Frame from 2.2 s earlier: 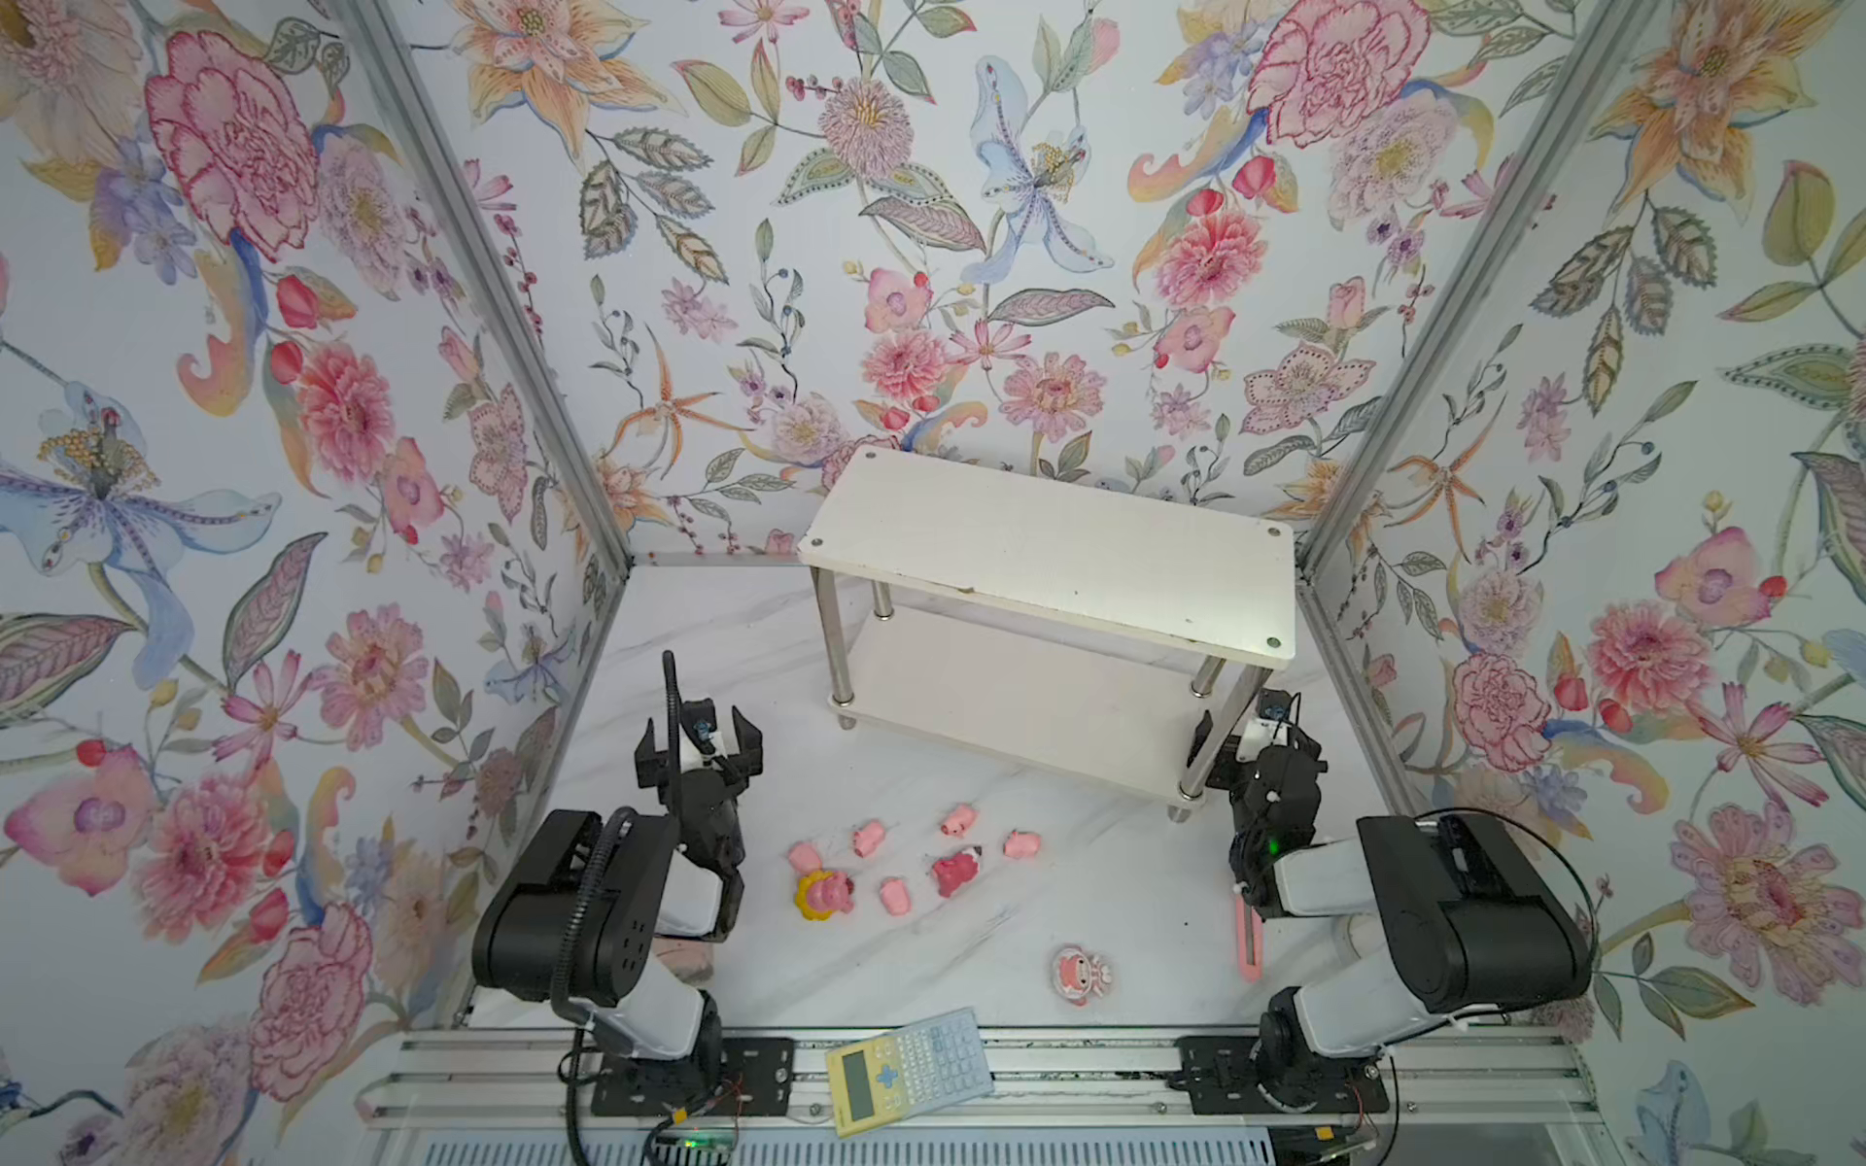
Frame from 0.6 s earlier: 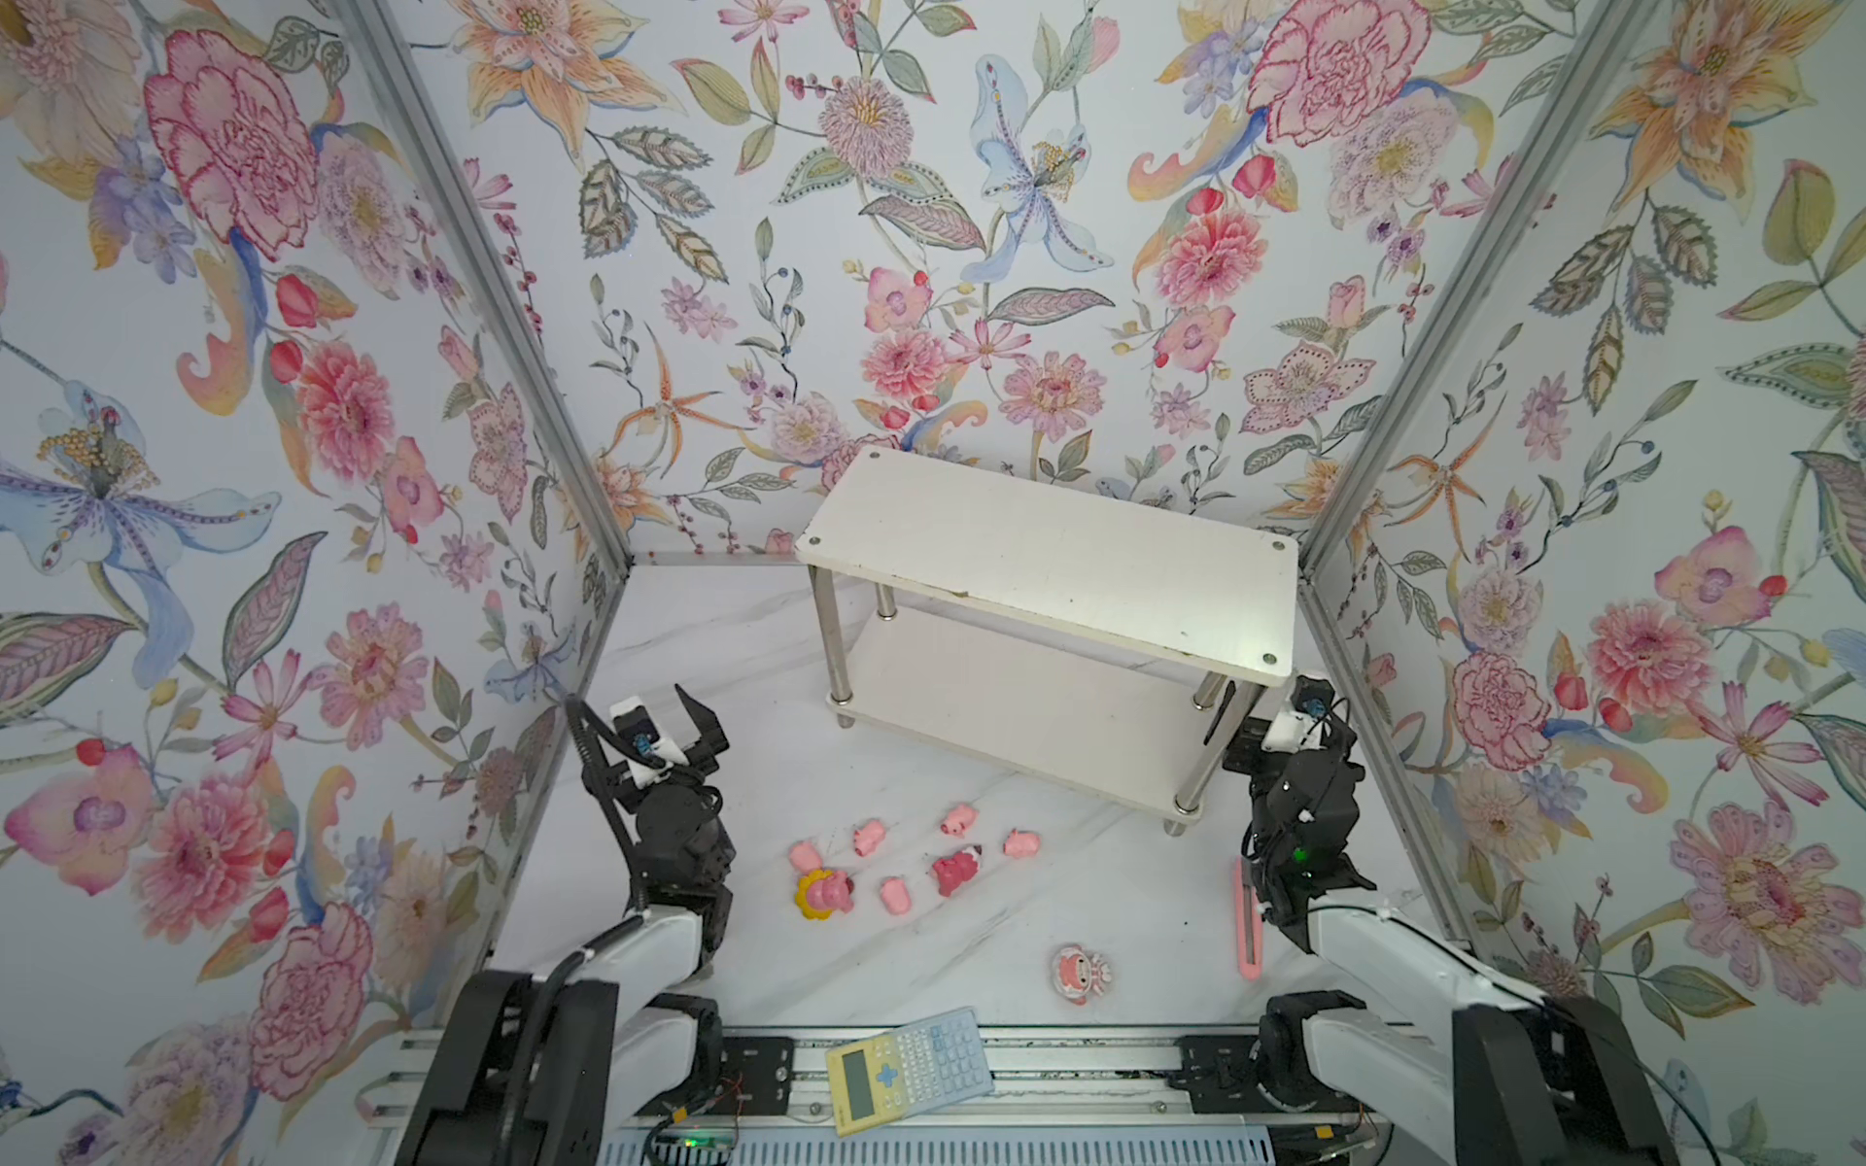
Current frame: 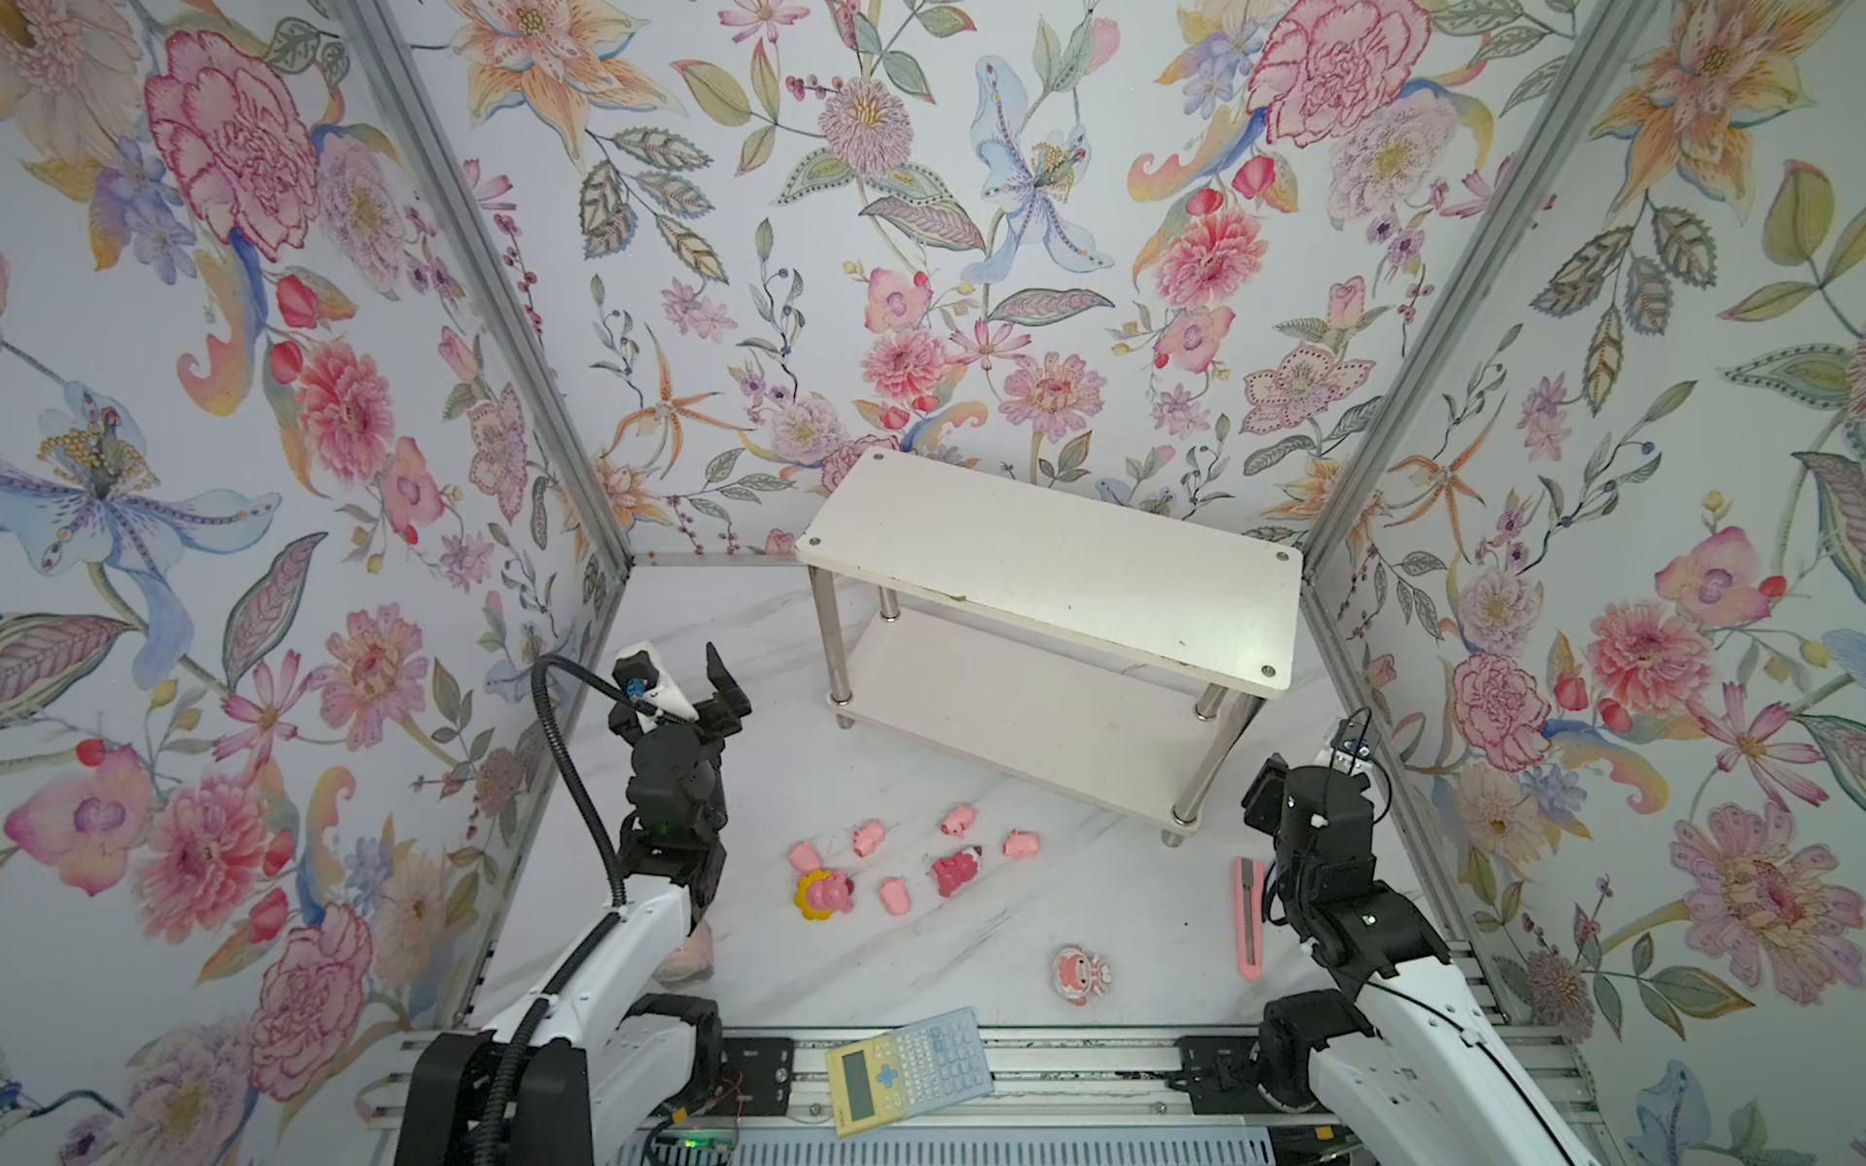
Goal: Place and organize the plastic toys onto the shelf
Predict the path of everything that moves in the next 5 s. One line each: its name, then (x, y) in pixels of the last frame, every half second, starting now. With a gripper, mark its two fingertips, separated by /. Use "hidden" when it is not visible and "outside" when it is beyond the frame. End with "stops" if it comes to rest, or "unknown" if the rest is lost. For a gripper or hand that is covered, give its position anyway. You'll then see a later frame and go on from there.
white two-tier shelf: (1044, 624) (1036, 624) (1020, 624) (1016, 621) (1022, 614) (1020, 605) (997, 596) (982, 590) stops
robot's left gripper: (645, 672)/(713, 647) (744, 645)/(797, 642) (789, 613)/(840, 616) (812, 564)/(846, 567) (814, 558)/(831, 559) (818, 562)/(829, 563) (786, 598)/(797, 599) (763, 599)/(788, 599) (745, 605)/(789, 604) (750, 652)/(796, 651) (752, 658)/(797, 657)
robot's right gripper: (1276, 753)/(1329, 774) (1221, 782)/(1244, 789) (1166, 759)/(1209, 767) (1186, 746)/(1227, 753) (1116, 796)/(1157, 780) (1172, 721)/(1197, 719) (1166, 669)/(1184, 668) (1150, 636)/(1169, 635) (1154, 691)/(1199, 690) (1004, 933)/(1061, 879) (1030, 975)/(1085, 927)

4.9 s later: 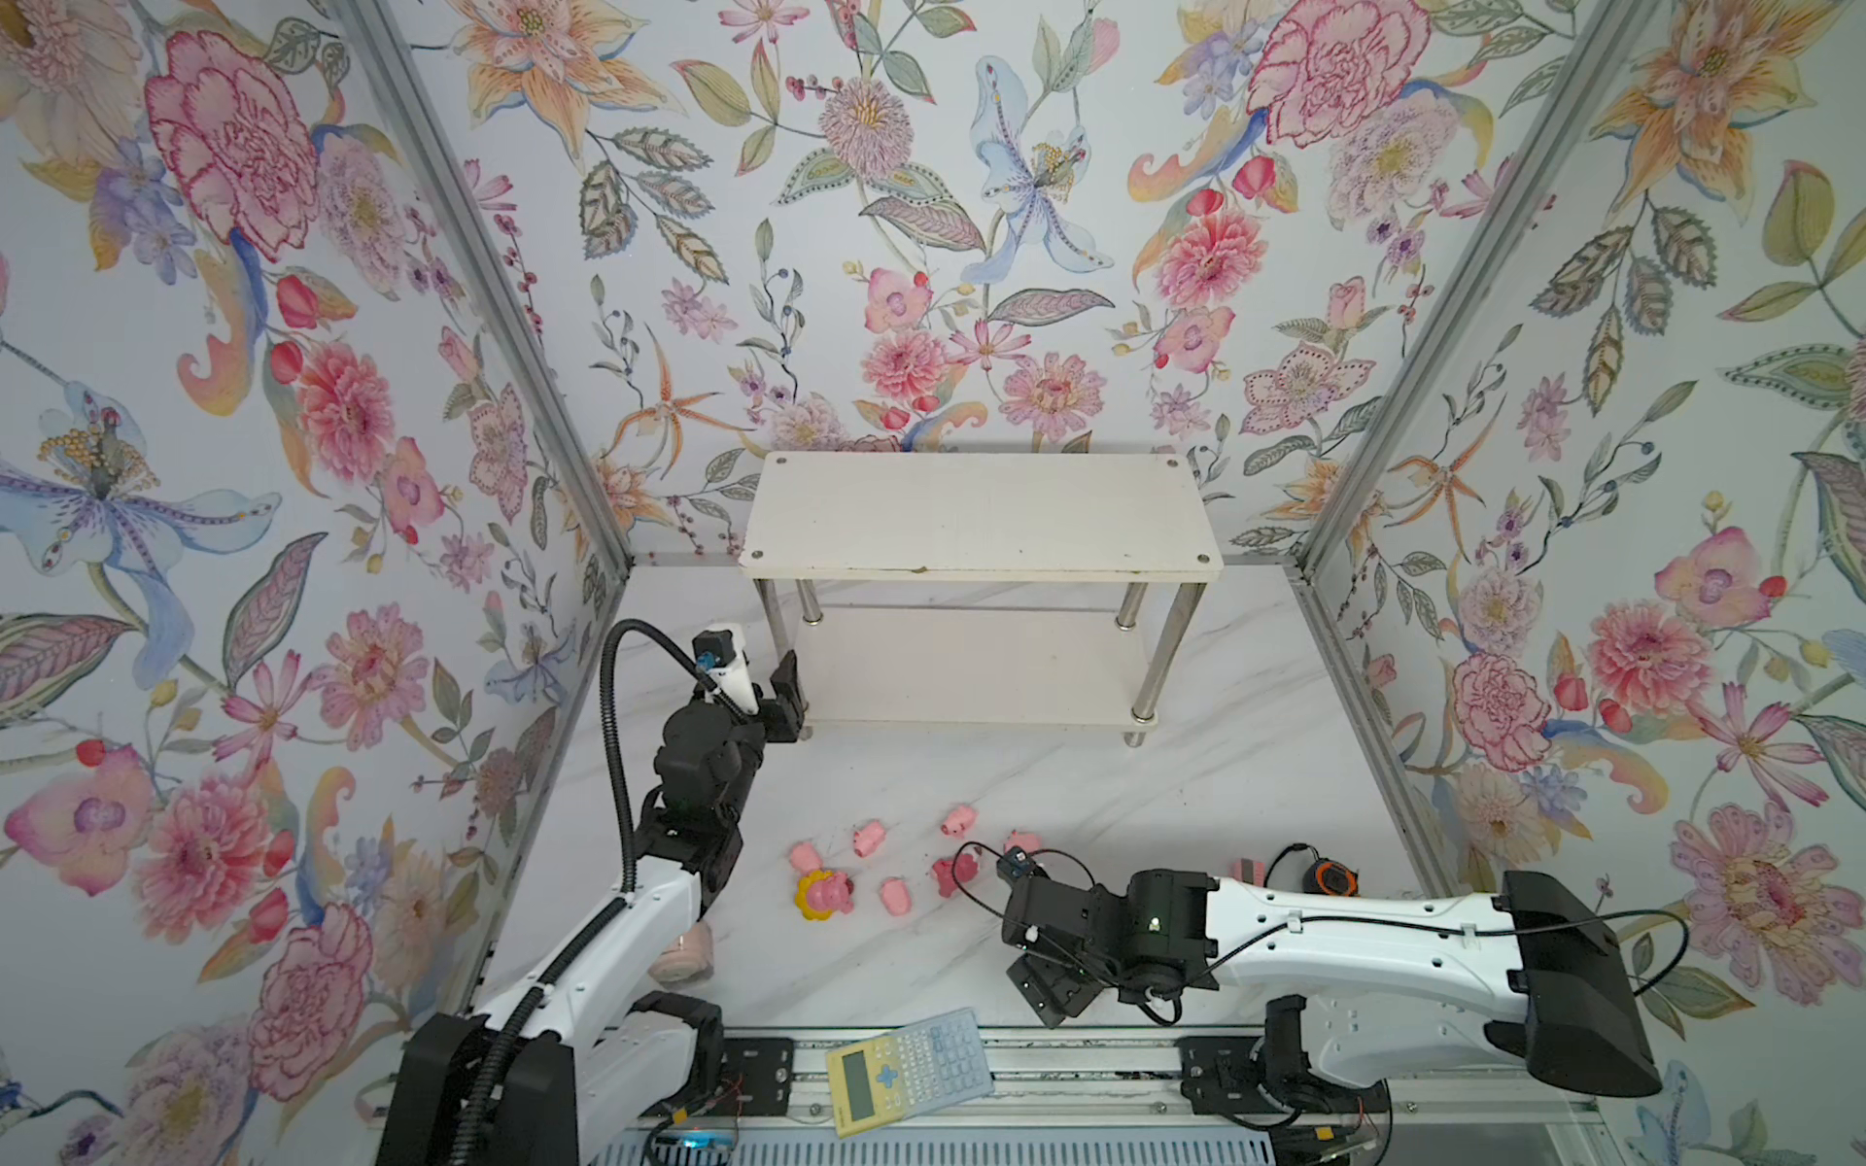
white two-tier shelf: (977, 586) (977, 586) (977, 586) (977, 586) (1012, 579) stops
round pink and white toy: hidden hidden hidden (1064, 863) (1058, 786) (1057, 734) (1056, 714) (1049, 706) (1044, 704) (1044, 705) hidden
robot's left gripper: (749, 656)/(795, 655) (759, 664)/(804, 663) (766, 665)/(810, 665) (779, 661)/(823, 661) (816, 663)/(870, 672) (915, 697)/(976, 739) (976, 687)/(1032, 737) (1028, 671)/(1075, 719) (1064, 682)/(1079, 700) (1059, 688)/(1076, 706) (1038, 715)/(1055, 731)
robot's right gripper: (1020, 982)/(1074, 930) (1047, 985)/(1098, 944) (1049, 982)/(1090, 957) (1048, 889)/(1086, 885) (1037, 769)/(1060, 776) (1053, 715)/(1068, 729) (1048, 698)/(1054, 714) (1043, 696)/(1045, 712) (1044, 691)/(1045, 707) (1049, 703)/(1063, 718) (1103, 722)/(1135, 740)

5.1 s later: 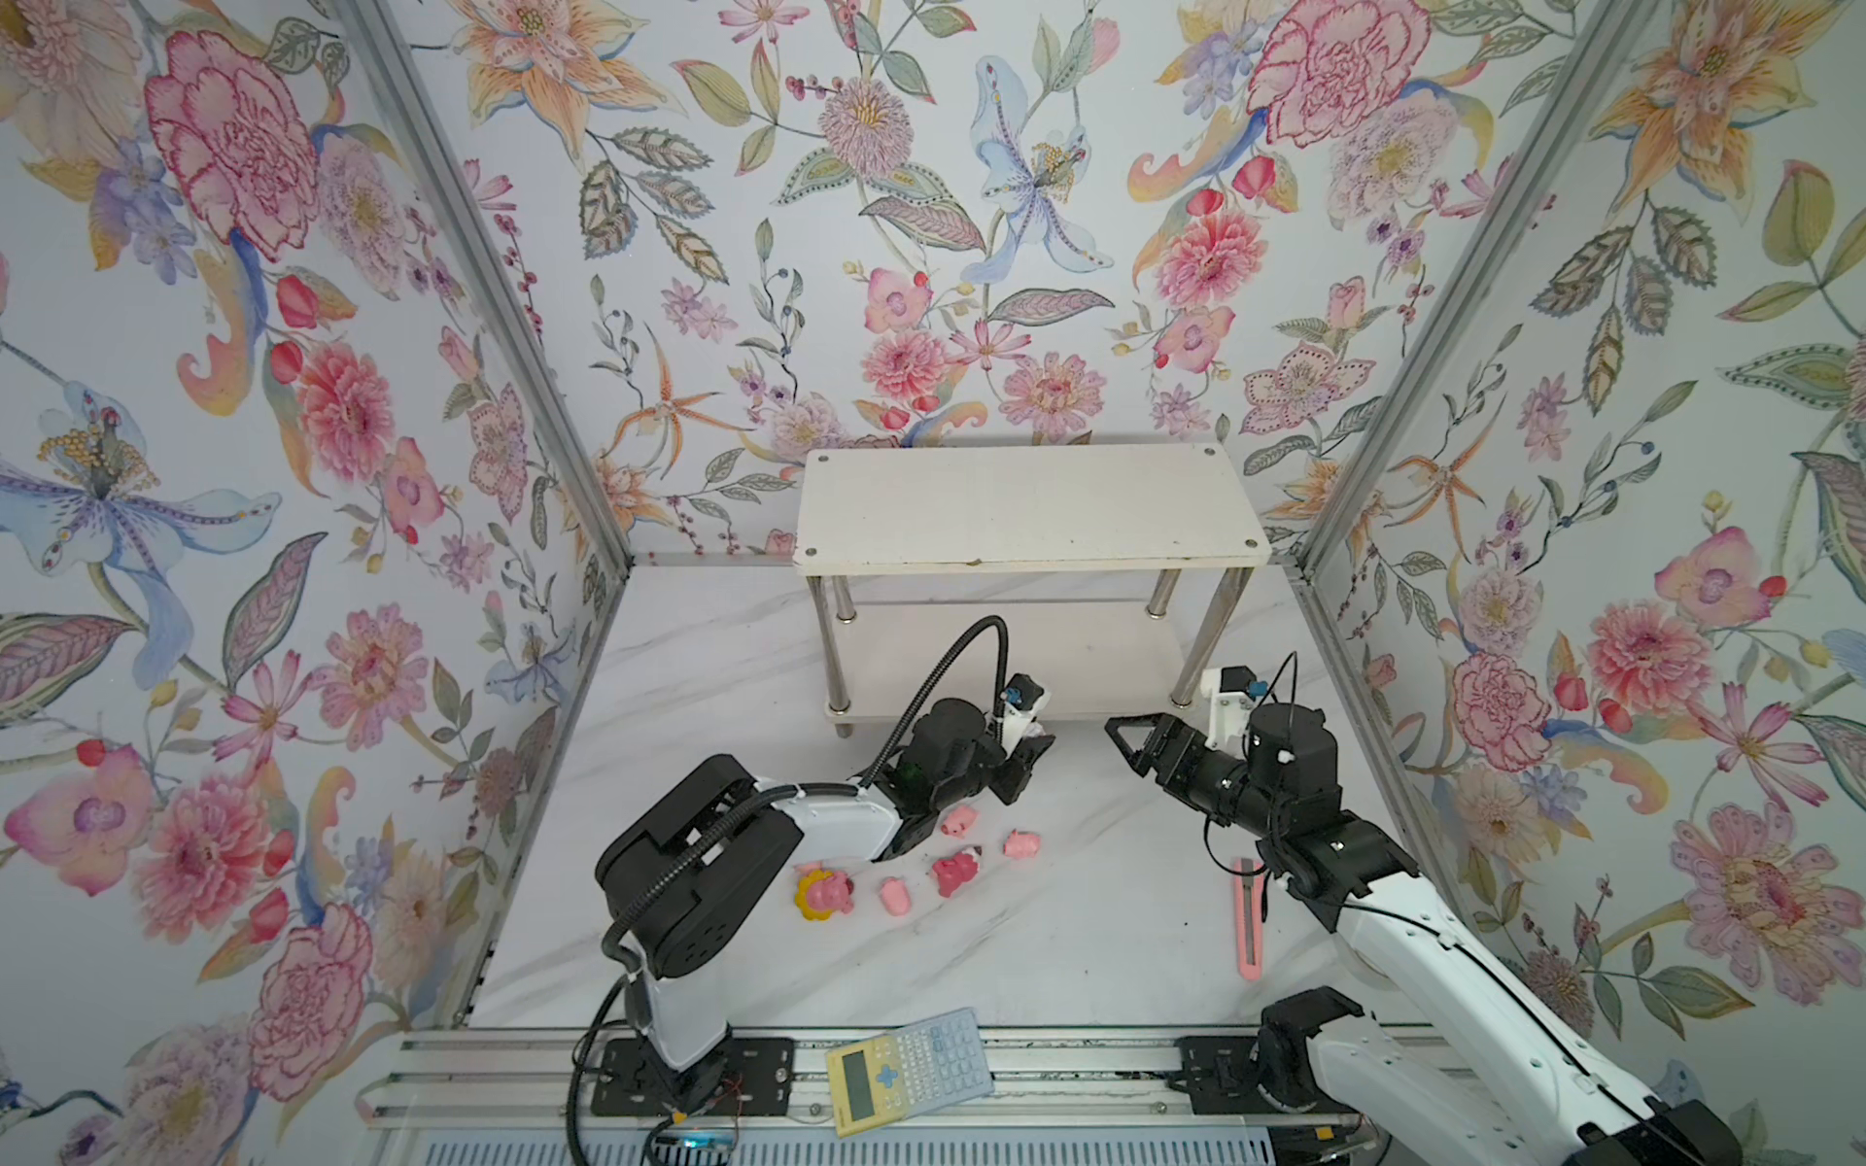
robot's left gripper: (1035, 722)/(1051, 738) (1091, 669)/(1106, 687) (1130, 669)/(1141, 689) (1148, 660)/(1156, 680) (1145, 659)/(1153, 679) (1138, 644)/(1157, 685) (1106, 658)/(1137, 716) (1021, 670)/(1077, 722) (942, 690)/(1003, 724) (879, 733)/(938, 754) (796, 770)/(859, 777)
robot's right gripper: (1109, 725)/(1142, 743) (1139, 730)/(1172, 746) (1174, 738)/(1202, 759) (1177, 745)/(1205, 767) (1181, 744)/(1208, 765) (1186, 745)/(1213, 766) (1187, 747)/(1213, 766) (1137, 816)/(1174, 823) (1045, 874)/(1058, 869) (951, 850)/(974, 839) (909, 861)/(923, 851)

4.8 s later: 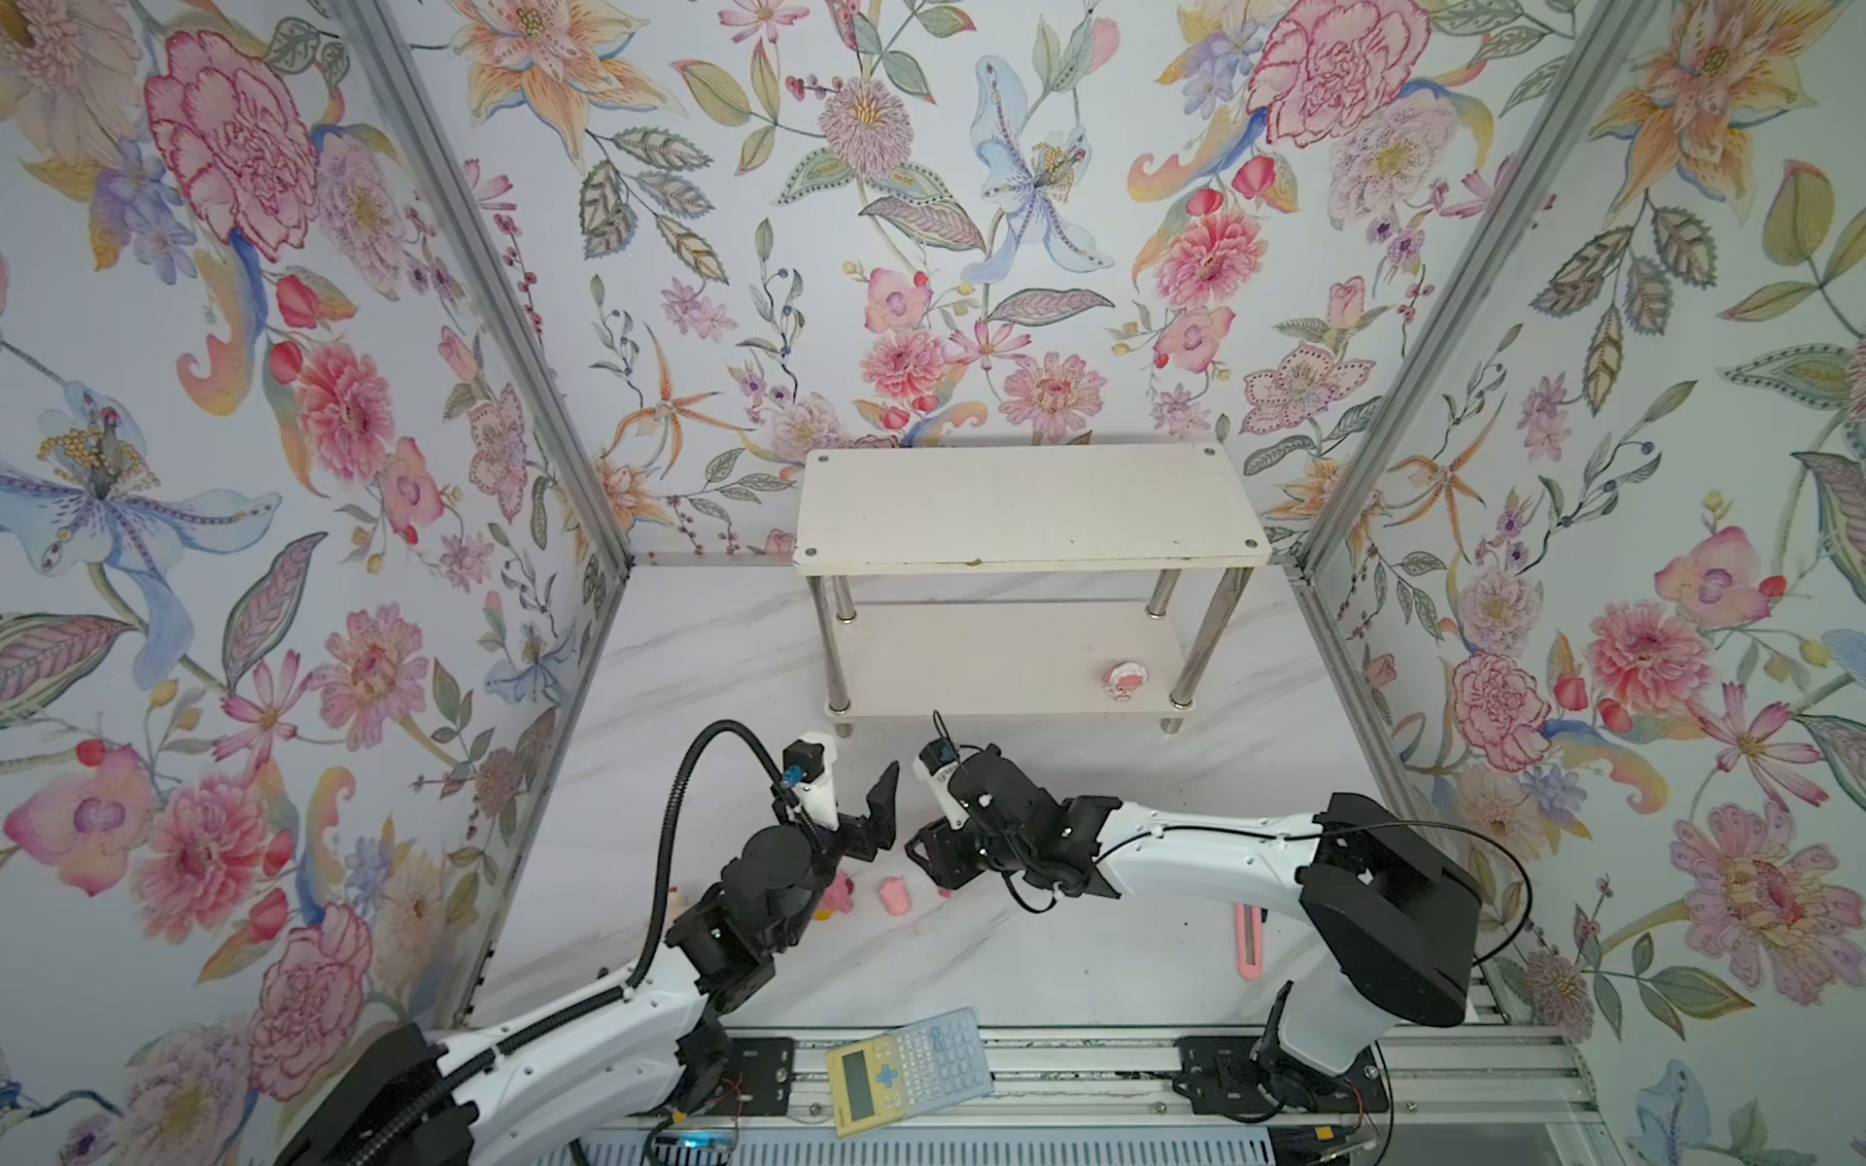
dark pink bear toy: hidden hidden (959, 880) hidden hidden (983, 840) (965, 813) (971, 825) (976, 818) (974, 807) (962, 788)
robot's left gripper: (833, 752)/(895, 765) (795, 775)/(857, 781) (834, 773)/(895, 784) (820, 758)/(893, 769) (818, 763)/(891, 773) (844, 761)/(912, 784) (902, 747)/(956, 784) (942, 756)/(973, 788) (971, 770)/(988, 800) (977, 767)/(985, 786) (961, 748)/(976, 764)
robot's right gripper: (907, 847)/(930, 833) (931, 875)/(944, 866) (975, 884)/(1011, 865) (936, 874)/(984, 854) (944, 880)/(964, 872) (962, 838)/(977, 831) (951, 828)/(956, 813) (956, 843)/(958, 818) (959, 837)/(960, 810) (961, 831)/(959, 805) (952, 833)/(951, 779)

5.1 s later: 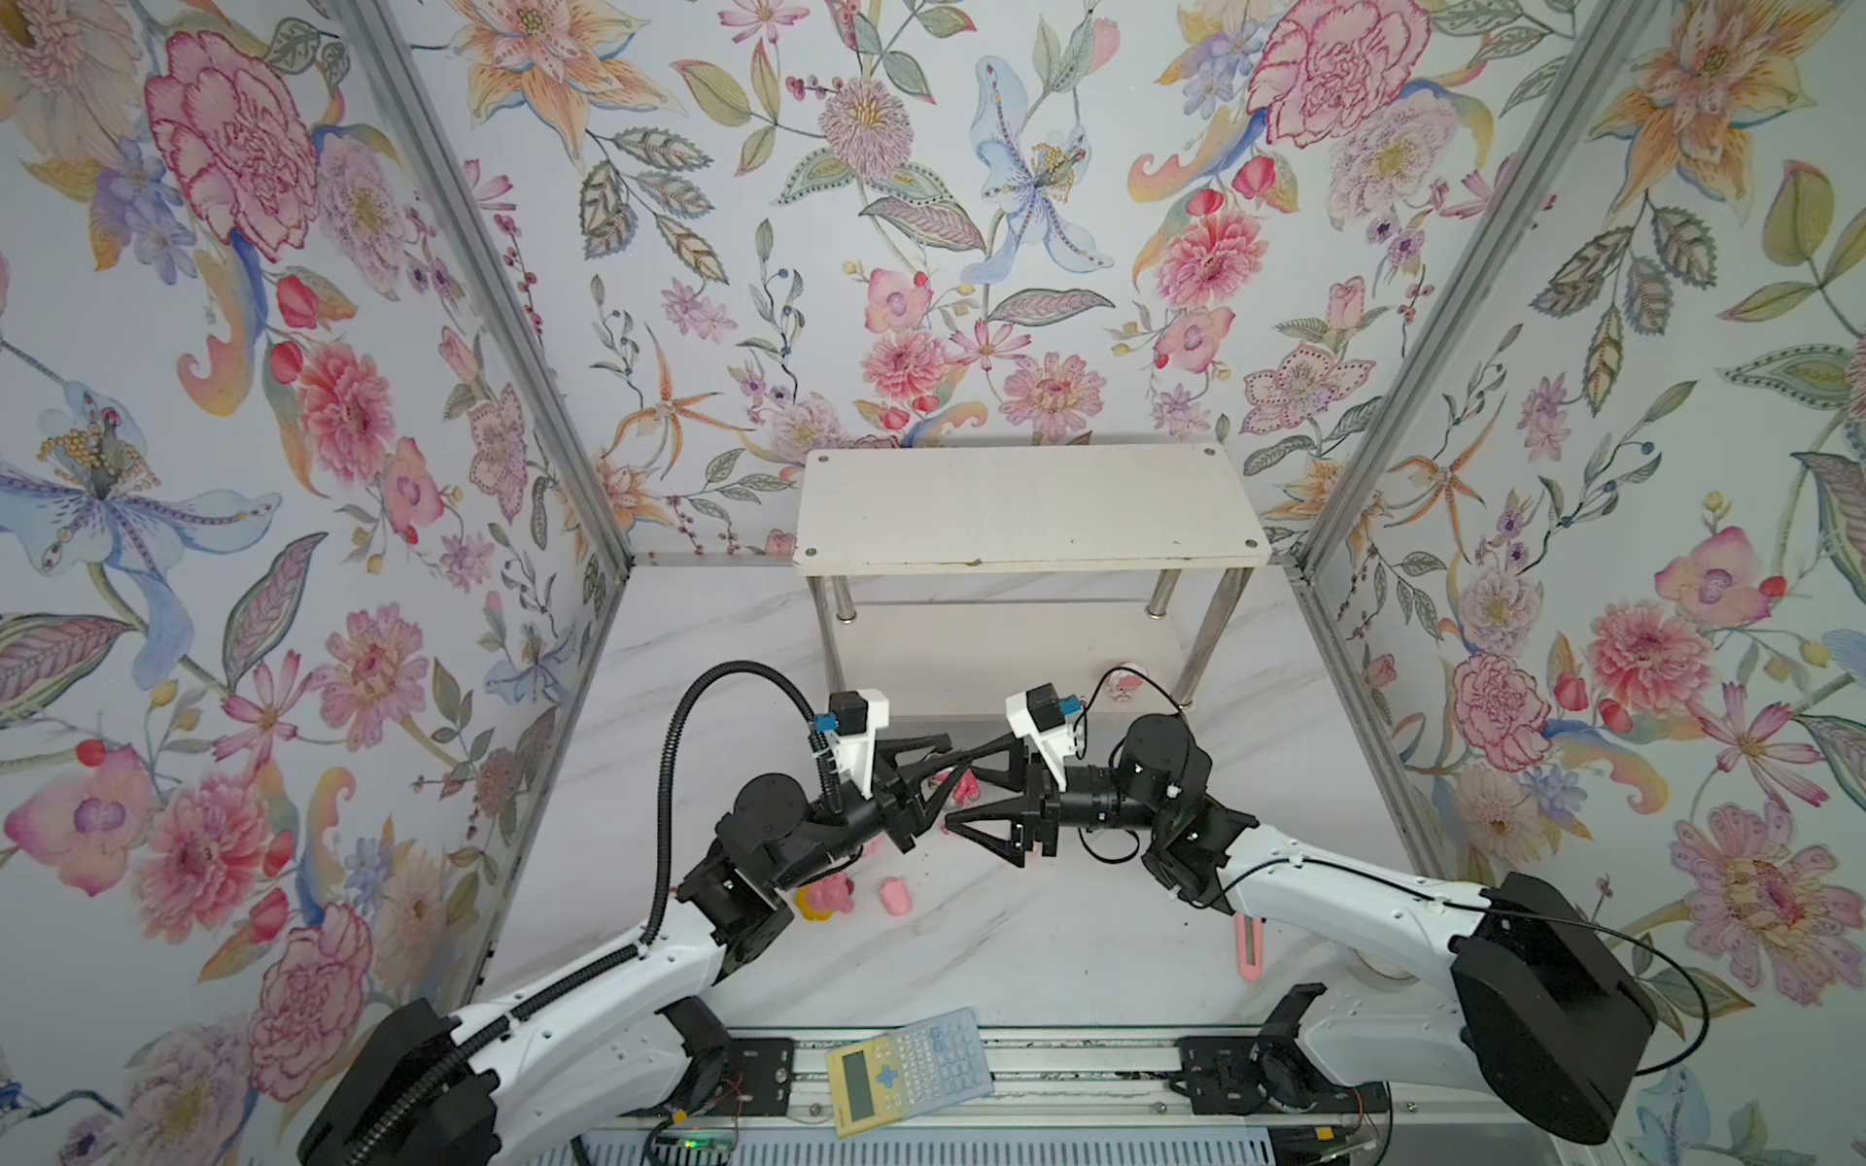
dark pink bear toy: (959, 784) (959, 740) hidden hidden hidden hidden hidden hidden hidden hidden hidden
robot's left gripper: (952, 742)/(969, 757) (944, 706)/(969, 713) (996, 666)/(1022, 670) (1020, 655)/(1046, 658) (1019, 658)/(1044, 661) (1011, 658)/(1056, 664) (1018, 658)/(1055, 665) (1030, 662)/(1052, 668) (1030, 663)/(1051, 672) (1028, 663)/(1048, 673) (1014, 662)/(1044, 677)
robot's right gripper: (952, 828)/(954, 770) (1050, 787)/(1088, 747) (1121, 814)/(1170, 790) (1125, 827)/(1176, 801) stops

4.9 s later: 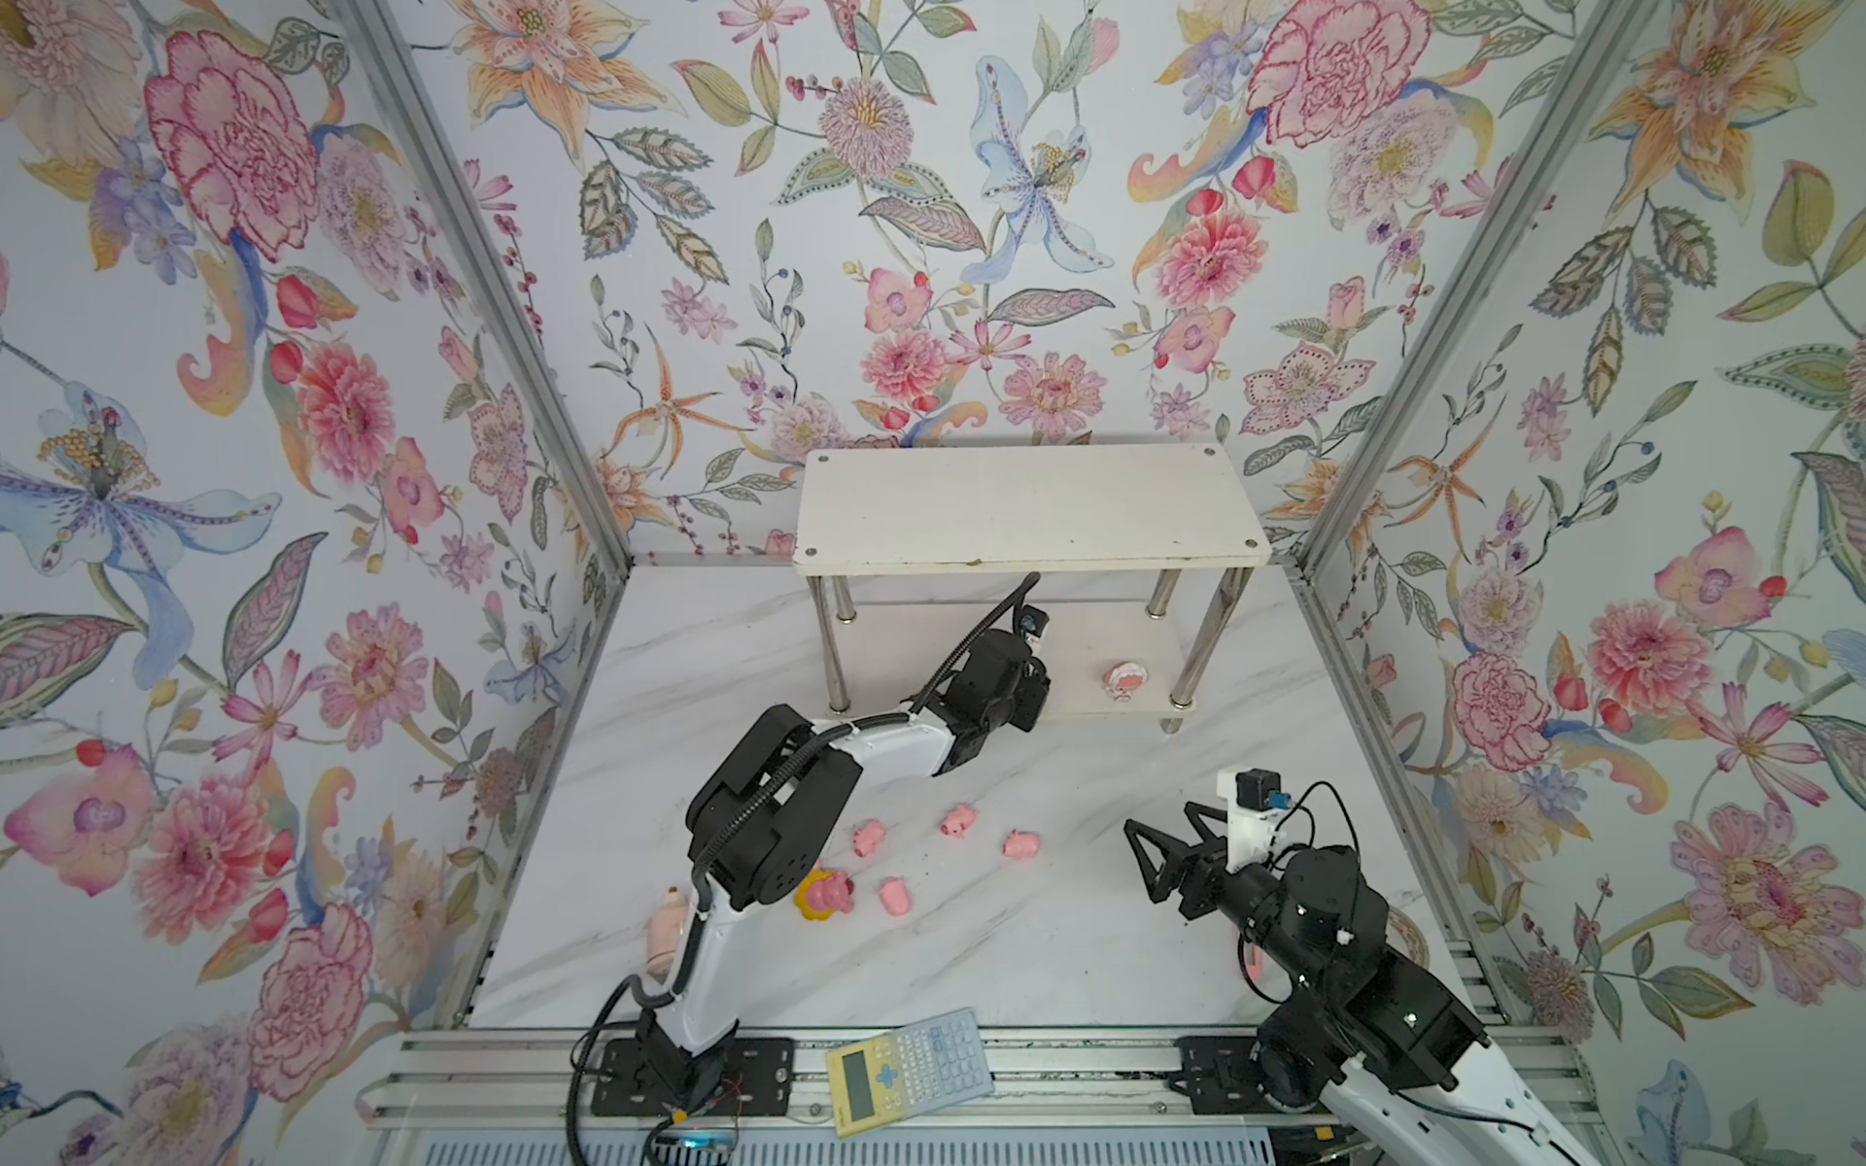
pink and yellow flower toy: (822, 892) (822, 892) (822, 892) (822, 892) (822, 892) (824, 888) (829, 888) (833, 901) (834, 907) (846, 884) (866, 847)
robot's left gripper: (1015, 663)/(1043, 676) (1000, 658)/(1047, 680) (979, 665)/(1033, 690) (899, 720)/(943, 734) (734, 780)/(788, 768) (703, 802)/(756, 786) (716, 804)/(769, 791) (717, 801)/(770, 787) (649, 804)/(714, 773) (646, 805)/(714, 773) (673, 798)/(740, 773)
robot's right gripper: (1127, 827)/(1182, 807) (1127, 826)/(1182, 806) (1110, 839)/(1164, 815) (982, 904)/(1023, 858) (831, 914)/(840, 894) (829, 862)/(829, 862) (860, 846)/(860, 846) (831, 870)/(843, 849) (817, 927)/(842, 866) (828, 906)/(847, 865) (851, 879)/(859, 863)

